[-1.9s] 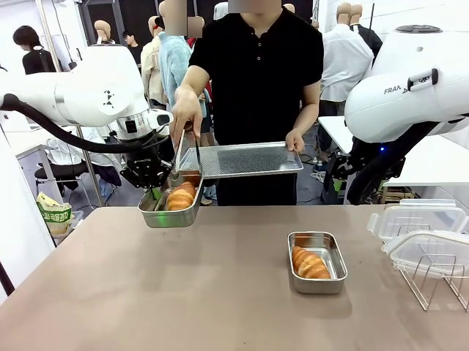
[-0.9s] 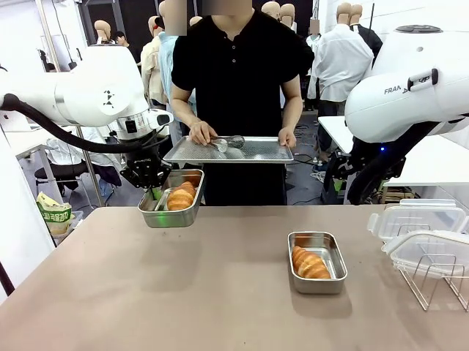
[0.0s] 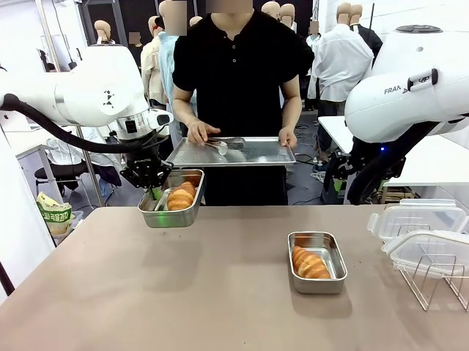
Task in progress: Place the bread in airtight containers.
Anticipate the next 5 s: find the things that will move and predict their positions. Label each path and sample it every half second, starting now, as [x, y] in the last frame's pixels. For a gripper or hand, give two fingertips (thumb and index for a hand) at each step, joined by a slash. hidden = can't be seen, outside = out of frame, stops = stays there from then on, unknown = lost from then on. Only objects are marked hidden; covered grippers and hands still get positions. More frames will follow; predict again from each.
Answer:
stainless steel container: [171, 200] [177, 213] [183, 228] [192, 246] [194, 255] [192, 259] [189, 263] stops
golden croissant: [181, 197] [185, 212] [191, 227] [200, 246] [201, 255] [200, 259] [198, 262] stops
flat metal tray: [231, 151] [245, 151] [257, 150] [257, 149] [260, 150] [263, 151] [261, 150] [262, 149] [265, 148] [269, 147] [275, 146]
metal tongs: [223, 143] [235, 143] [245, 143] [245, 143] [248, 144] [250, 144] [249, 144] [249, 143] [250, 142] [253, 142] [257, 140]
hand on the left: [219, 131]/[206, 142] [214, 135]/[205, 144] [210, 139]/[205, 146] [211, 138]/[205, 146] [213, 139]/[208, 147] [214, 140]/[209, 148] [213, 140]/[208, 147] [213, 139]/[208, 147] [214, 139]/[209, 147] [215, 142]/[210, 150] [219, 143]/[216, 151]
hand on the right: [283, 145]/[290, 148] [296, 145]/[304, 148] [307, 145]/[315, 148] [306, 144]/[314, 148] [308, 145]/[316, 148] [310, 144]/[317, 148] [308, 144]/[316, 148] [309, 143]/[317, 147] [310, 142]/[318, 145] [312, 141]/[320, 143] [313, 138]/[320, 140]
robot's left gripper: [157, 198]/[156, 199] [158, 200]/[157, 201] [166, 230]/[165, 230] [174, 245]/[173, 245] [178, 253]/[177, 253] [176, 257]/[175, 257] [176, 260]/[172, 261] [182, 258]/[163, 259] [187, 251]/[155, 253] stops

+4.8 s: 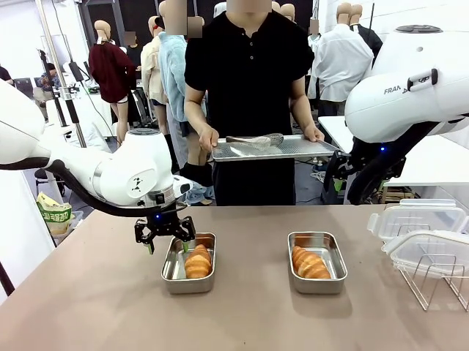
flat metal tray: [272, 147] [281, 143] [317, 129] [354, 129] [380, 143] [383, 148] stops
metal tongs: [254, 141] [261, 137] [309, 127] [354, 128] [374, 143] [377, 148] stops
hand on the left: [216, 144]/[210, 152] [222, 143]/[224, 150] [284, 137]/[290, 143] [355, 140]/[359, 147] [381, 151]/[384, 158] [378, 159]/[377, 168] [324, 177]/[319, 186] [245, 200]/[241, 206] [226, 201]/[221, 207] [207, 203]/[201, 208] [207, 202]/[202, 208]
hand on the right: [314, 140]/[321, 142] [312, 135]/[320, 136] [322, 118]/[330, 118] [343, 115]/[347, 119] [355, 131]/[363, 134] [357, 129]/[362, 133] [345, 133]/[347, 140] [317, 161]/[321, 167] [309, 179]/[314, 184] [300, 197]/[306, 200] [303, 200]/[308, 204]
robot's left gripper: [187, 251]/[155, 253] [187, 251]/[155, 253] [187, 251]/[155, 253] [187, 251]/[155, 253] [186, 249]/[155, 251] [175, 213]/[143, 215] [162, 197]/[130, 199] stops
robot's right gripper: [376, 190]/[338, 188] [376, 190]/[338, 188] [376, 190]/[338, 188] [376, 190]/[338, 188] [376, 190]/[338, 188] [388, 187]/[349, 186] [410, 173]/[383, 177] [420, 187]/[415, 203] [427, 181]/[432, 205] stops

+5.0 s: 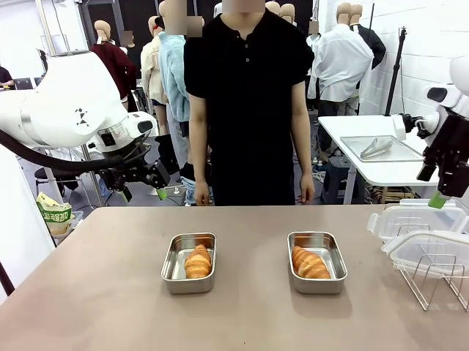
clear plastic lid: [434, 254] [434, 254] [434, 254] [434, 254] [434, 254] [434, 254] [434, 254] [436, 255] [437, 255] [437, 252] [438, 243]
hand on the left: [207, 202]/[202, 208] [218, 204]/[212, 211] [214, 203]/[207, 210] [214, 203]/[207, 210] [214, 203]/[207, 211] [213, 203]/[207, 211] stops
hand on the right: [303, 200]/[308, 204] [314, 203]/[321, 207] [309, 203]/[315, 207] stops
robot's right gripper: [423, 182]/[433, 206] [420, 192]/[439, 217] [440, 198]/[468, 226] [442, 219]/outside [437, 225]/[464, 252] [428, 224]/[454, 248] [427, 227]/[452, 251] [432, 237]/[448, 252] [438, 244]/[442, 248] [437, 243]/[440, 246] [441, 236]/[444, 239]

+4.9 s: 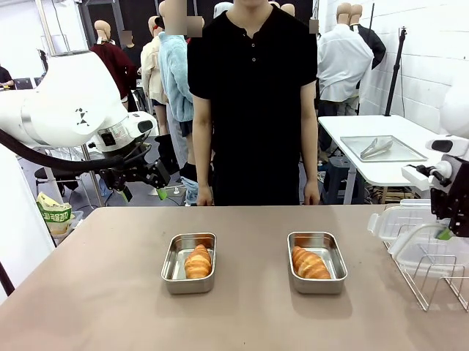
clear plastic lid: [437, 249] [439, 218] [441, 187] [403, 129] [353, 115] [336, 116] stops
hand on the left: [210, 203]/[204, 211] [210, 203]/[204, 211] [209, 203]/[203, 211] [210, 203]/[204, 211] [211, 203]/[205, 211] [211, 203]/[205, 211] [213, 203]/[207, 211] [247, 157]/[251, 167] [300, 123]/[310, 132] stops
hand on the right: [306, 203]/[313, 208] [306, 203]/[313, 208] [306, 203]/[312, 208] [306, 203]/[313, 208] [306, 203]/[313, 208] [307, 202]/[313, 208] [308, 202]/[314, 207] [343, 129]/[358, 139] [352, 116]/[359, 120] stops
robot's right gripper: [439, 241]/[441, 243] [457, 211]/[460, 214] [453, 177]/[456, 179] [406, 117]/[409, 120] [350, 104]/[352, 107] [334, 110]/[336, 112] stops

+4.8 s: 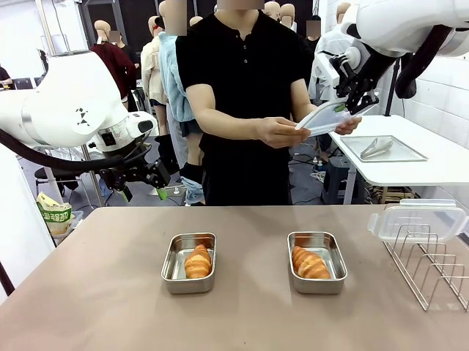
clear plastic lid: [336, 116] [336, 116] [336, 116] [333, 116] [329, 114] [328, 115] [322, 120] [307, 131] [299, 151] [311, 210] [317, 248]
hand on the left: [298, 124]/[310, 132] [298, 124]/[310, 131] [298, 124]/[310, 131] [296, 125]/[307, 132] [295, 123]/[306, 129] [294, 124]/[305, 131] [288, 129]/[299, 136] [275, 140]/[283, 147] [269, 159]/[272, 167] [288, 209]/[279, 226] [295, 243]/[281, 260]
hand on the right: [353, 116]/[360, 119] [353, 115]/[361, 118] [353, 115]/[361, 118] [351, 114]/[359, 118] [350, 113]/[358, 118] [347, 115]/[356, 120] [337, 118]/[344, 125] [316, 121]/[316, 136] [304, 137]/[303, 156] [330, 203]/[343, 214] [338, 243]/[355, 255]
robot's right gripper: [335, 110]/[337, 113] [336, 110]/[337, 113] [335, 110]/[337, 113] [333, 104]/[339, 113] [331, 95]/[346, 117] [328, 95]/[348, 121] stops

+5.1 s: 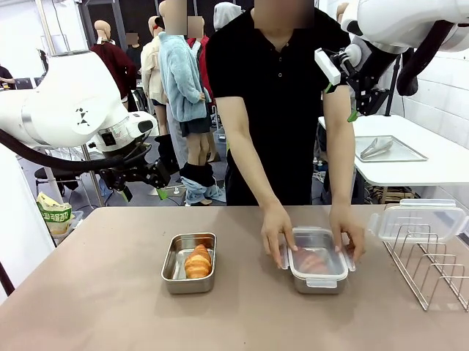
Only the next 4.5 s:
hand on the left: [296, 249]/[281, 266] [296, 253]/[288, 268] [328, 275]/[325, 294] [328, 274]/[328, 290] [255, 232]/[252, 242] [198, 199]/[193, 205] [205, 202]/[199, 207] [212, 204]/[205, 210] [217, 205]/[210, 212] [217, 205]/[210, 212]
hand on the right: [339, 249]/[355, 263] [339, 252]/[347, 260] [312, 230]/[317, 242] [311, 230]/[315, 242] [302, 211]/[307, 218] [295, 196]/[300, 200] [298, 199]/[304, 203] [302, 202]/[308, 207] [304, 205]/[311, 210] [304, 205]/[311, 210]
robot's right gripper: [330, 94]/[349, 120] [330, 94]/[349, 120] [330, 94]/[349, 120] [330, 94]/[349, 120] [358, 102]/[383, 126] [400, 142]/[432, 163] [407, 153]/[435, 177] [395, 163]/[424, 185] [416, 191]/[444, 213] [417, 198]/[440, 221]

